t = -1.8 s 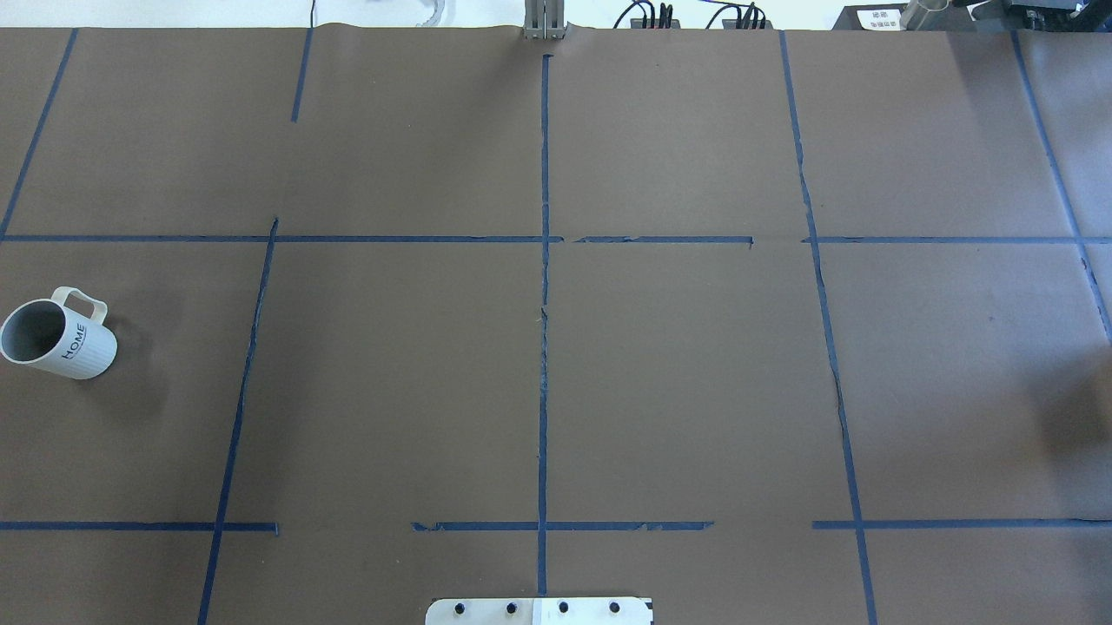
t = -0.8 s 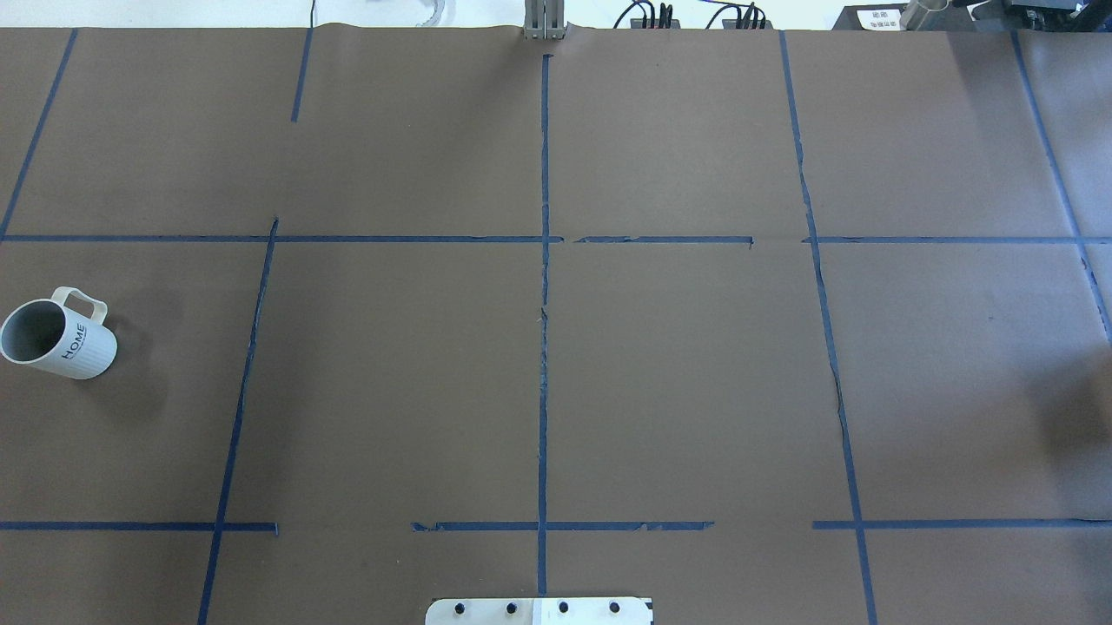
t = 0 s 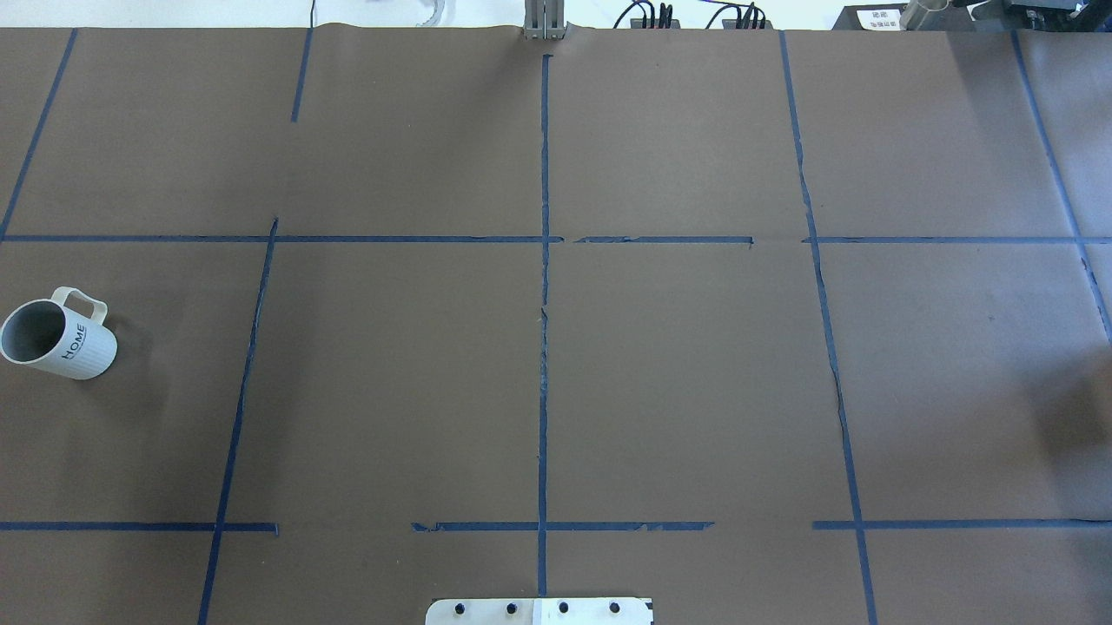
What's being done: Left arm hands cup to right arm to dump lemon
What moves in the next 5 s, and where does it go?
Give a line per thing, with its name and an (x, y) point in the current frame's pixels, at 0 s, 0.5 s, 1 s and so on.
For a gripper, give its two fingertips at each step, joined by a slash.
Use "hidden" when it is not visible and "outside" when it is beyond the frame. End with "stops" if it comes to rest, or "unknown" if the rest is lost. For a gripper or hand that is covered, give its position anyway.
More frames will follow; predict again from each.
white HOME mug: (59, 337) (59, 337) (60, 337) (83, 321) (182, 249) (337, 230) (448, 239) (497, 231) (552, 225) (578, 253) (600, 280)
yellow-green lemon: hidden hidden hidden hidden hidden hidden (449, 248) (496, 235) (551, 229) (577, 256) (597, 283)
robot's left gripper: outside outside/(22, 327) outside/(44, 345) (37, 330)/(46, 330) (134, 246)/(137, 246) (313, 246)/(317, 245) (423, 249)/(427, 248) (462, 239)/(466, 237) (517, 231)/(520, 229) (547, 256)/(551, 254) (563, 286)/(566, 285)
robot's right gripper: outside outside outside outside outside outside (906, 234)/(959, 204) (745, 268)/(806, 233) (617, 330)/(684, 295) (570, 342)/(640, 310) (572, 331)/(644, 301)

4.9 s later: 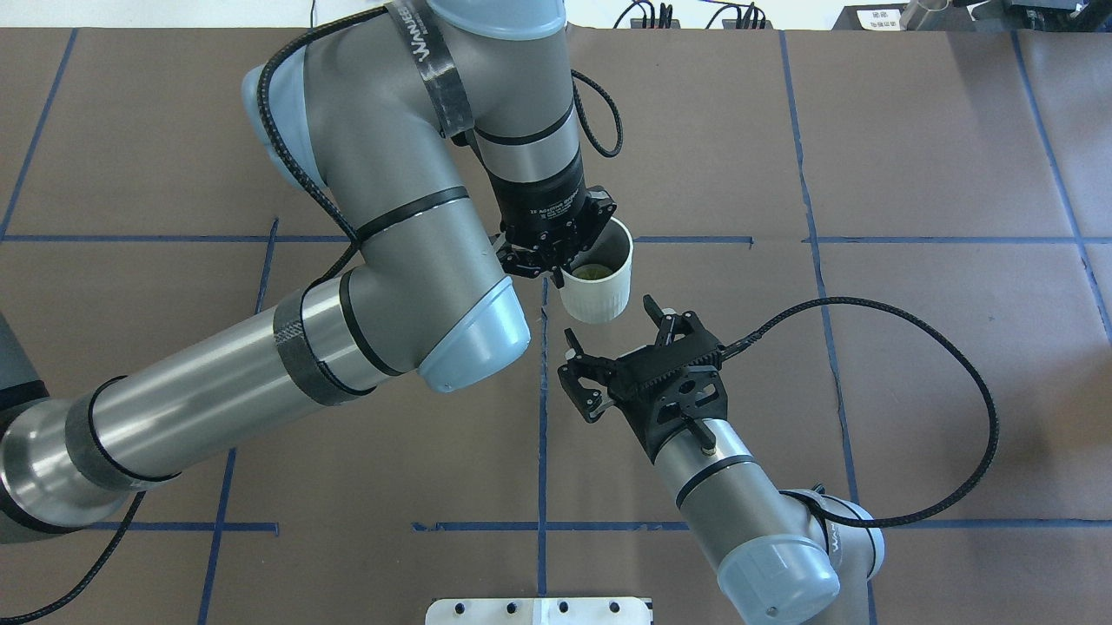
white HOME mug: (596, 273) (608, 295) (615, 307) (615, 307) (619, 305) (676, 299) (832, 285) (1038, 279) hidden hidden hidden
yellow-green lemon: (594, 276) (604, 298) (612, 313) (613, 314) (619, 314) (673, 310) (785, 299) hidden hidden hidden hidden
robot's left gripper: (559, 279)/(562, 277) (571, 304)/(575, 302) (579, 318)/(582, 316) (577, 323)/(582, 320) (543, 334)/(597, 308) (500, 315)/(583, 274) (457, 300)/(534, 261) (433, 296)/(507, 258) stops
robot's right gripper: (571, 334)/(642, 303) (573, 332)/(644, 301) (574, 331)/(644, 301) (579, 323)/(641, 297) (581, 325)/(643, 298) (626, 316)/(690, 293) (789, 298)/(851, 282) (998, 293)/(1056, 282) outside outside outside

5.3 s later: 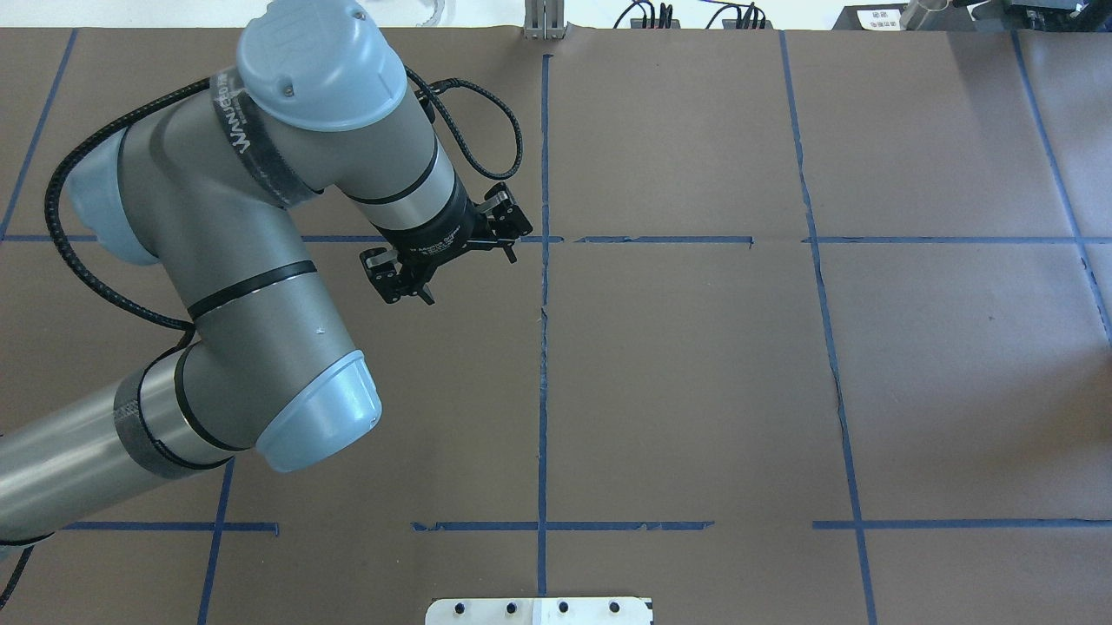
white HOME mug: hidden hidden hidden hidden hidden hidden hidden hidden hidden (862, 178) (694, 252)
robot's right gripper: outside outside outside outside outside outside outside outside (1042, 102)/(1013, 169) (819, 160)/(835, 203) (632, 266)/(688, 273)

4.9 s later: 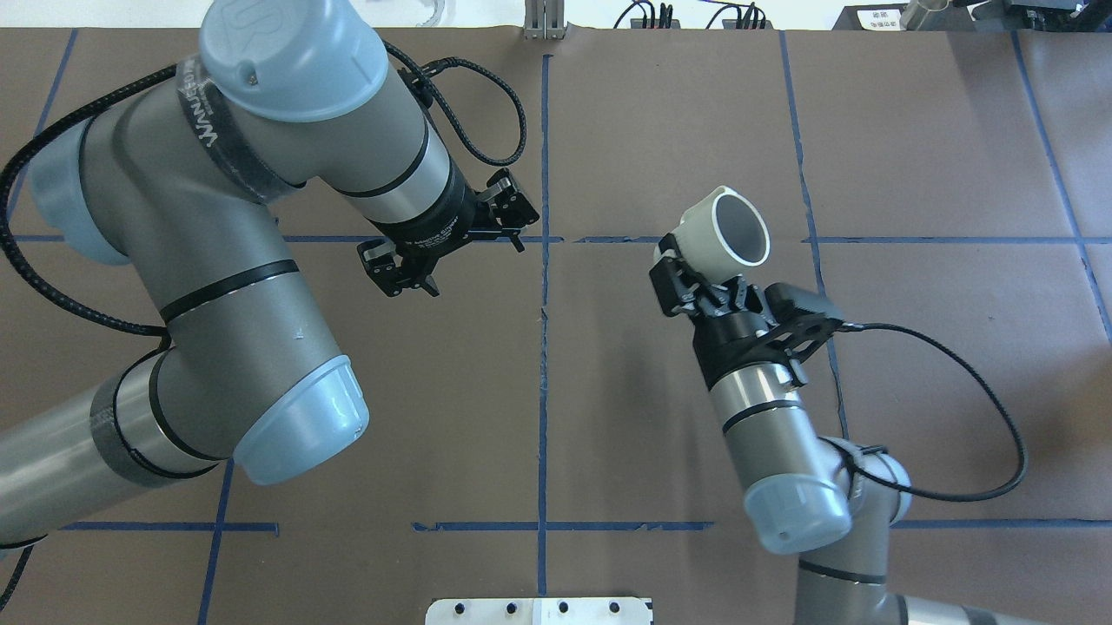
white HOME mug: (721, 236) (632, 291) (613, 295) (604, 293) (597, 291) (594, 289) (594, 288) (597, 287) (604, 283) (572, 268) (426, 249)
robot's left gripper: (438, 286)/(515, 245) (462, 276)/(539, 233) (515, 254)/(586, 209) (526, 283)/(591, 243) (529, 304)/(589, 269) (538, 305)/(583, 280) (559, 297)/(564, 294) (563, 295)/(565, 293) (568, 293)/(571, 291) (545, 283)/(548, 281) (391, 261)/(394, 260)
robot's right gripper: (667, 240)/(716, 256) (586, 305)/(647, 300) (567, 313)/(628, 303) (562, 306)/(625, 294) (562, 299)/(625, 287) (556, 297)/(620, 285) (557, 293)/(620, 282) (553, 296)/(625, 284) (559, 304)/(628, 292) (557, 306)/(626, 293) (563, 271)/(631, 259)

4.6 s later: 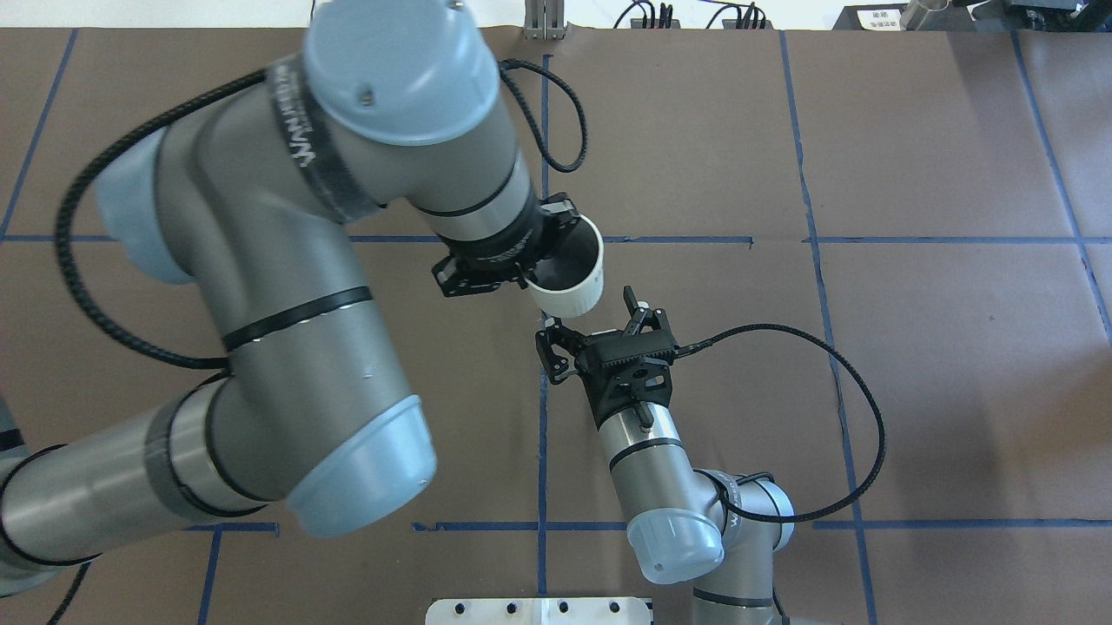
white HOME mug: (565, 266) (402, 246) (222, 254) (101, 286) (57, 317) (77, 313) (91, 314) stops
robot's left gripper: (528, 280)/(531, 278) (363, 256)/(366, 255) (169, 247)/(173, 247) (14, 285)/(17, 285) (3, 313)/(6, 313) (24, 307)/(27, 306) (45, 317)/(52, 315) (18, 311)/(78, 295) outside/(18, 241) outside outside
robot's right gripper: (556, 303)/(624, 290) (566, 264)/(634, 252) (632, 237)/(695, 223) (765, 215)/(825, 202) (850, 205)/(908, 197) (853, 206)/(912, 198) (852, 210)/(911, 202) (856, 207)/(915, 200) (967, 177)/(1028, 178) outside outside

